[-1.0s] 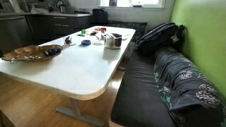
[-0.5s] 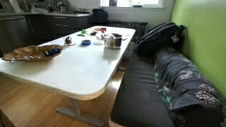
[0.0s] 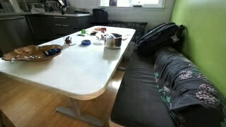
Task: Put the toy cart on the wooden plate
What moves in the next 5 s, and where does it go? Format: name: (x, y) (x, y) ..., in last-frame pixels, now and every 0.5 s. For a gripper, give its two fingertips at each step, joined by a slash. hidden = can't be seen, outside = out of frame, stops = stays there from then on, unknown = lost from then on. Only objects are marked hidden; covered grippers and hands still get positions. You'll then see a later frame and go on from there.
red toy cart: (68, 41) (68, 41) (68, 41) (68, 41) (68, 41) (68, 41) (68, 41) (68, 40) (62, 34) (52, 29) (33, 40)
gripper: (63, 15)/(48, 13) (60, 27)/(45, 24) (65, 31)/(52, 30) (72, 34)/(60, 36) (73, 33)/(62, 35) (75, 35)/(64, 37) (74, 39)/(64, 39) (72, 41)/(67, 41) (67, 34)/(62, 34) (59, 31)/(52, 31) (39, 41)/(32, 42)

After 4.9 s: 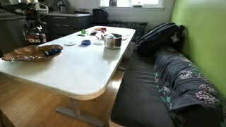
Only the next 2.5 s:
red toy cart: (35, 38) (21, 49) (31, 44) (35, 51) (38, 52) (39, 52)
blue toy car: (52, 52) (52, 52) (52, 52) (52, 52) (53, 51) (56, 49)
gripper: (42, 40)/(36, 40) (27, 50)/(20, 51) (37, 43)/(31, 44) (42, 49)/(35, 49) (44, 51)/(35, 52) (45, 41)/(31, 43)

